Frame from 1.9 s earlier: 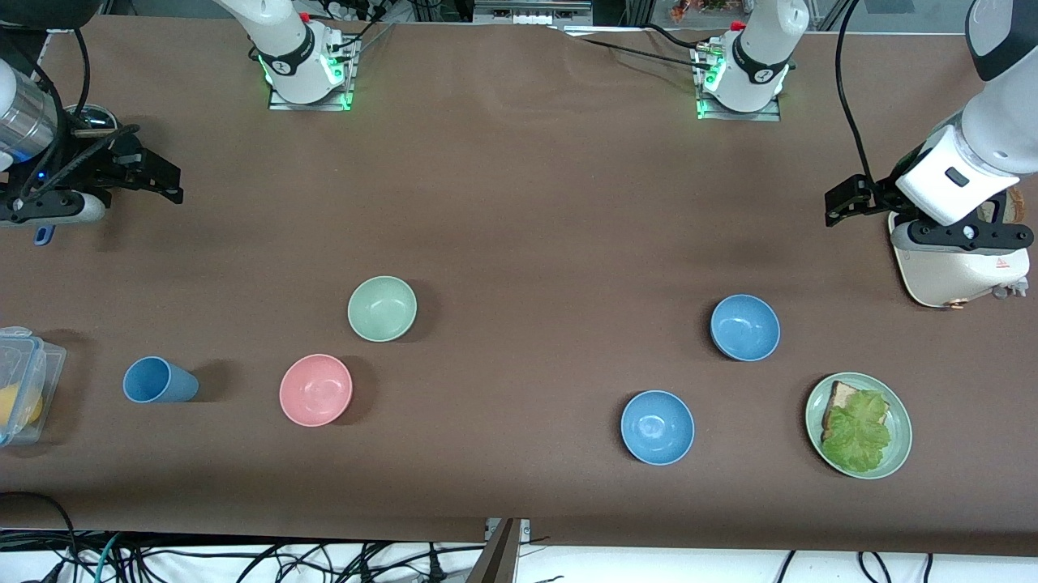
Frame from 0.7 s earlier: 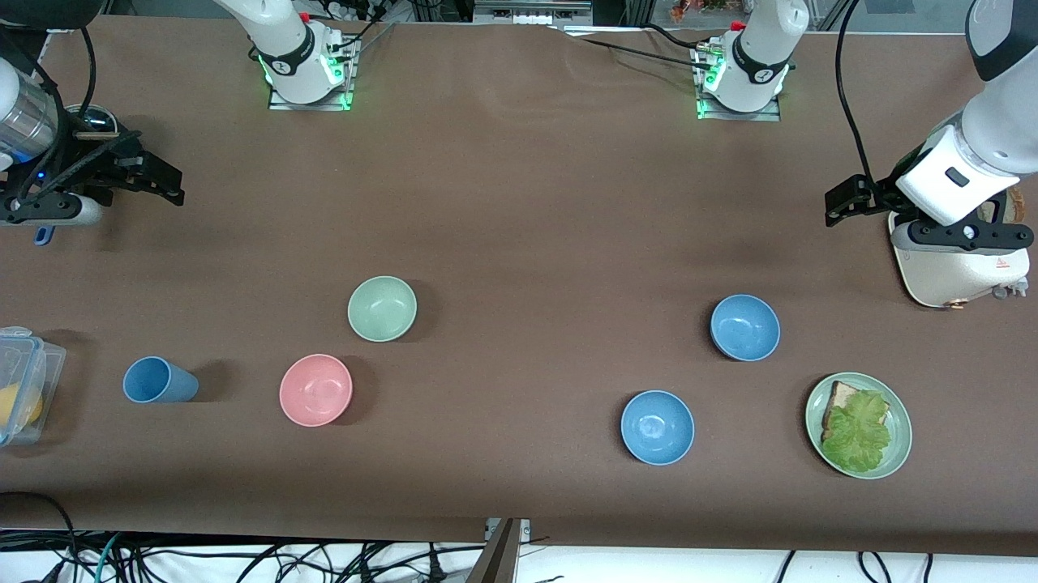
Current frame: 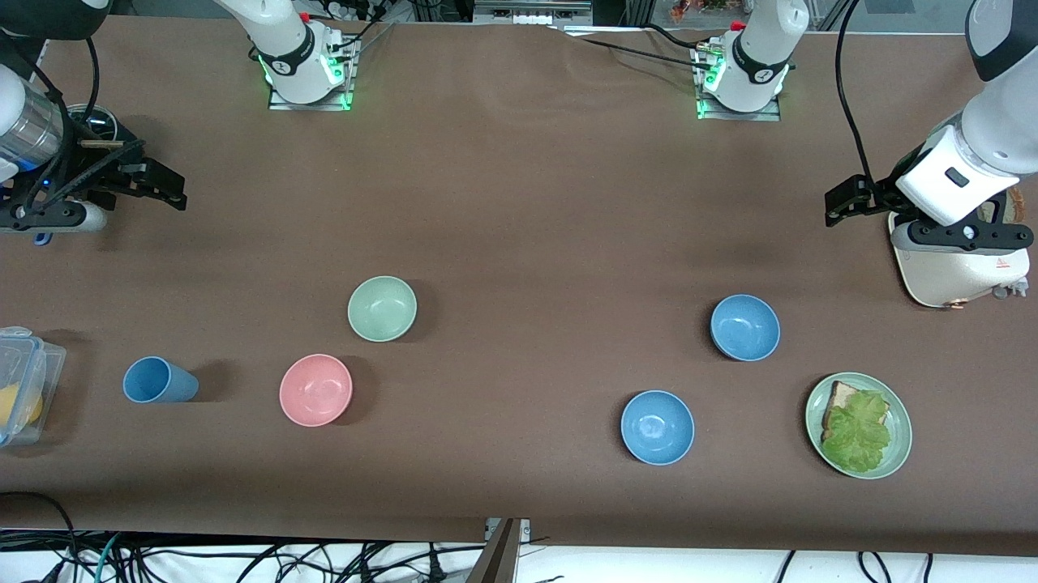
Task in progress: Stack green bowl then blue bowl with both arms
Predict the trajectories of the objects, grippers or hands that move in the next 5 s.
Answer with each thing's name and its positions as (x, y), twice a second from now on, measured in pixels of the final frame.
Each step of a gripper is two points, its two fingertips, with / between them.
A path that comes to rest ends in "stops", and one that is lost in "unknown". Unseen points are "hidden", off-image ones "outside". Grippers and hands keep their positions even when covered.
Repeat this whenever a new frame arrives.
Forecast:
robot's right gripper: (117, 204)/(181, 204) (116, 204)/(180, 205) (115, 205)/(180, 205) (114, 204)/(179, 205) (114, 204)/(179, 205) (114, 205)/(178, 205) (113, 206)/(178, 206) (113, 206)/(177, 207) (113, 207)/(177, 207) (116, 208)/(180, 208) (137, 215)/(199, 213)

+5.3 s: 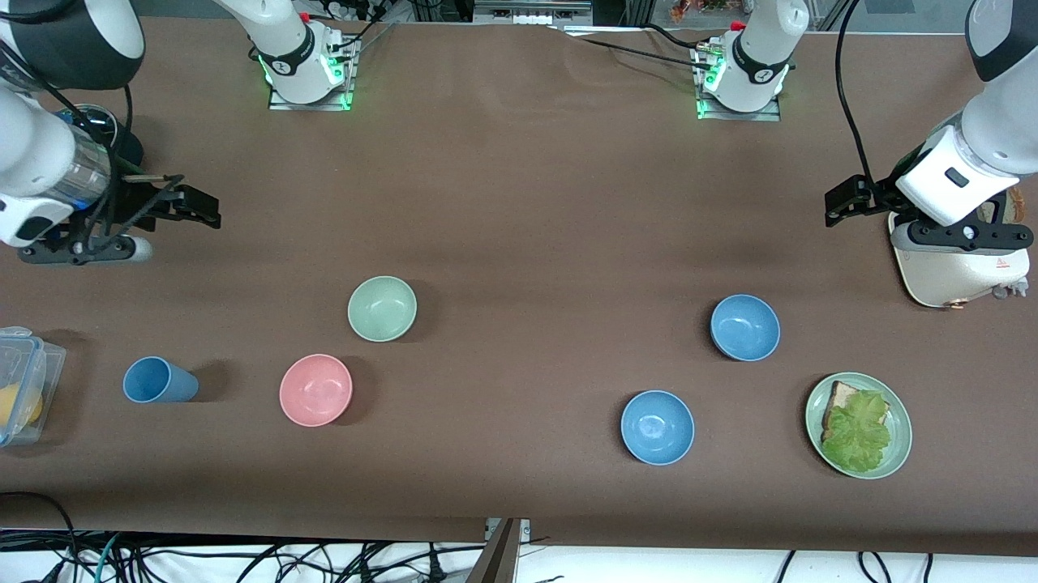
green bowl: (381, 308) (381, 308) (381, 308) (381, 308) (381, 308) (381, 308) (405, 299) (494, 289) (545, 292) (545, 304) (545, 302)
robot's right gripper: (158, 225)/(217, 222) (199, 242)/(256, 235) (229, 263)/(281, 256) (299, 290)/(345, 284) (327, 300)/(367, 295) (347, 301)/(360, 300) (369, 302)/(371, 302) (468, 288)/(470, 288) (512, 289)/(514, 289) (509, 295)/(522, 296) (447, 316)/(492, 323)

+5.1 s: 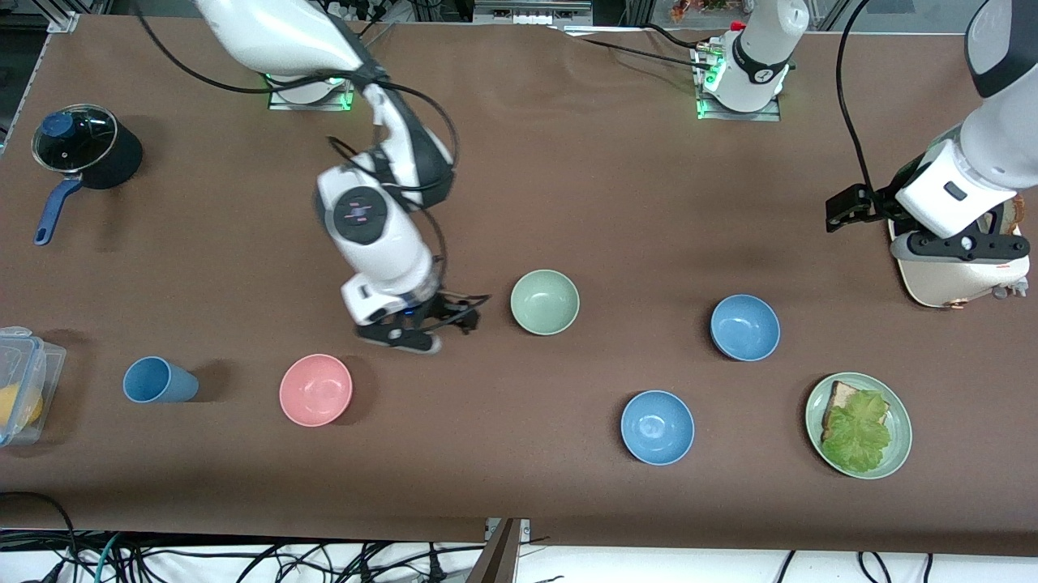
blue bowl: (744, 327) (744, 327) (744, 327) (744, 327) (746, 325) (714, 310) (629, 284) (537, 292) (538, 297) (544, 299) (547, 300)
robot's left gripper: (829, 226)/(891, 228) (810, 260)/(867, 268) (790, 331)/(838, 342) (754, 330)/(790, 341) (770, 338)/(775, 340) (764, 323)/(767, 324) (655, 293)/(657, 293) (566, 296)/(568, 296) (569, 303)/(572, 304) (564, 302)/(578, 304) (582, 293)/(629, 299)
robot's right gripper: (416, 319)/(462, 329) (276, 279)/(330, 286) (156, 222)/(213, 227) (133, 206)/(190, 210) (130, 199)/(188, 203) (118, 200)/(177, 205) (108, 202)/(168, 207) stops

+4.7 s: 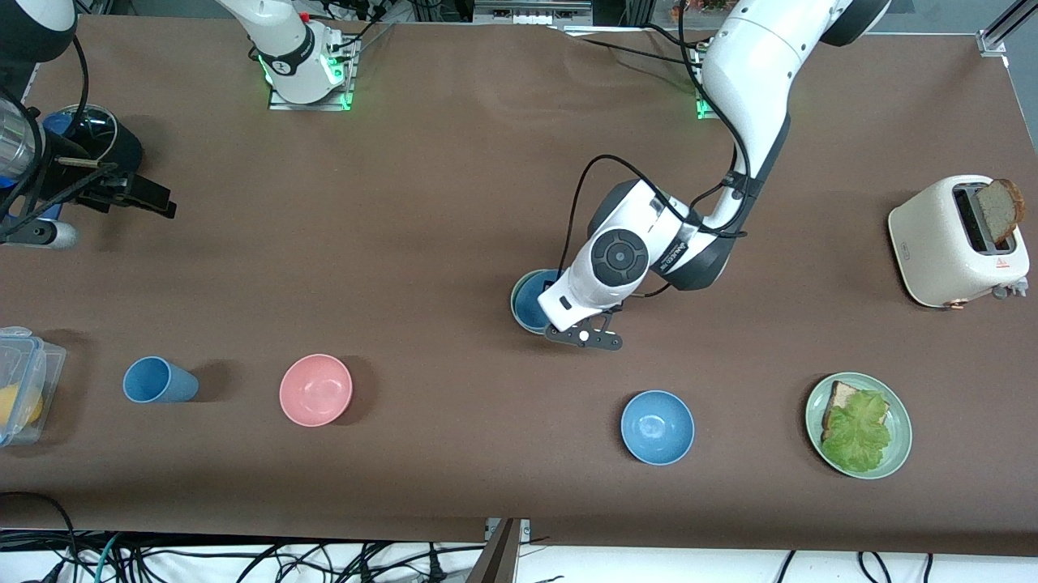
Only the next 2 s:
robot's left gripper: (562, 301)/(586, 305) (620, 295)/(673, 298) (772, 263)/(832, 260) (823, 226)/(881, 225) (830, 226)/(887, 224)
robot's right gripper: (112, 207)/(171, 212) (112, 207)/(172, 212) (112, 207)/(172, 212) (118, 218)/(179, 220) (116, 229)/(178, 229)

